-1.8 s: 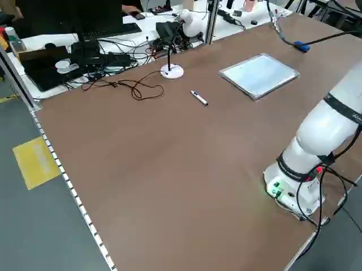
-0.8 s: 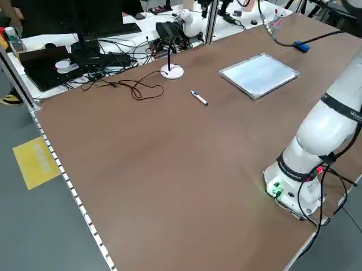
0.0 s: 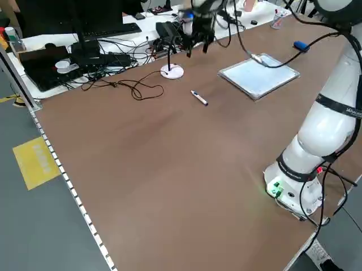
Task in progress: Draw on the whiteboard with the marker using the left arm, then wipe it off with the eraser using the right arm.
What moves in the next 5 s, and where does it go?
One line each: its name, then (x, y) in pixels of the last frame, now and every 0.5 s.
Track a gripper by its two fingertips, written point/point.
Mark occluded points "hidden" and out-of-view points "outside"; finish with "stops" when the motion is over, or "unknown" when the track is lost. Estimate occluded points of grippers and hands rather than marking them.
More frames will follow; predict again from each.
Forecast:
white marker pen: (199, 98) (199, 98) (199, 98) (199, 98) (199, 98) (199, 98) (199, 98) (201, 95) (204, 89) (212, 81) (239, 63)
left gripper: (189, 56)/(205, 53) (191, 73)/(206, 69) (194, 90)/(206, 85) (195, 97)/(206, 93) (196, 99)/(206, 95) (197, 102)/(206, 98) (199, 102)/(204, 99) (202, 98)/(205, 96) (205, 93)/(209, 91) (213, 84)/(216, 82) (239, 64)/(243, 63)

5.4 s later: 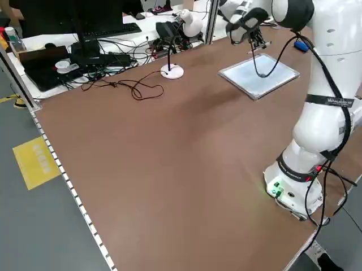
left gripper: (260, 49)/(264, 47) (265, 43)/(268, 42) (268, 50)/(271, 49) (270, 55)/(273, 54) (272, 60)/(275, 59) (273, 63)/(277, 62) (273, 64)/(277, 63) (272, 64)/(276, 62) (271, 63)/(275, 62) stops

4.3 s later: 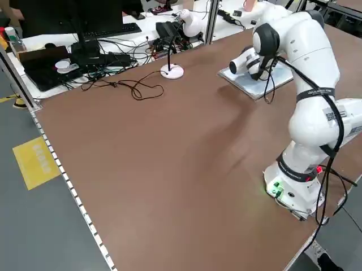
white marker pen: hidden hidden hidden hidden hidden hidden hidden (257, 56) (252, 50) (245, 42) (229, 45)
left gripper: (271, 63)/(274, 62) (270, 63)/(273, 62) (269, 64)/(272, 63) (267, 64)/(271, 63) (265, 64)/(269, 63) (264, 64)/(267, 63) (262, 62)/(265, 61) (258, 56)/(262, 55) (252, 49)/(256, 48) (246, 43)/(250, 41) (230, 46)/(234, 44)

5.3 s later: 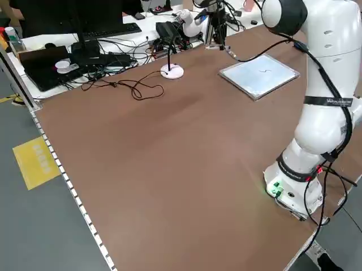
white marker pen: (218, 47) (211, 59) (204, 71) (197, 82) (197, 89) (197, 96) (197, 98) stops
left gripper: (219, 50)/(223, 48) (212, 62)/(216, 60) (205, 74)/(209, 72) (197, 86)/(201, 84) (198, 93)/(202, 91) (198, 100)/(202, 97) (198, 102)/(202, 100) (198, 103)/(205, 100) (197, 103)/(207, 99) (195, 95)/(207, 91) (193, 88)/(207, 83)

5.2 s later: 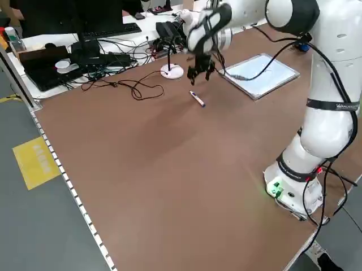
blue eraser: (301, 46) (301, 46) (301, 47) (300, 47) (293, 45) (287, 43) (281, 43) (279, 51) (277, 60) (275, 67) (273, 69)
left gripper: (192, 85)/(208, 80) outside outside outside outside outside (206, 14)/(223, 12) (205, 13)/(222, 11) stops
right gripper: (298, 47)/(304, 44) (298, 46)/(303, 44) (298, 46)/(303, 44) (299, 46)/(303, 43) (292, 44)/(296, 42) (285, 43)/(289, 40) (279, 43)/(283, 41) (277, 51)/(281, 49) (275, 59)/(279, 57) (273, 66)/(276, 64) (271, 68)/(275, 66)

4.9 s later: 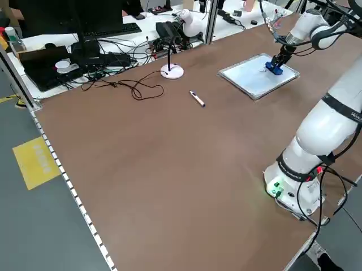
blue eraser: (274, 69) (271, 70) (268, 71) (267, 67) (267, 64) (268, 59) (275, 52) (274, 60) (273, 66) (269, 69) (266, 72)
right gripper: (272, 68)/(276, 66) (269, 69)/(273, 67) (266, 70)/(270, 68) (265, 67)/(269, 65) (265, 64)/(269, 61) (267, 59)/(270, 56) (274, 51)/(277, 49) (272, 59)/(276, 57) (271, 65)/(275, 63) (267, 68)/(271, 66) (264, 71)/(268, 69)

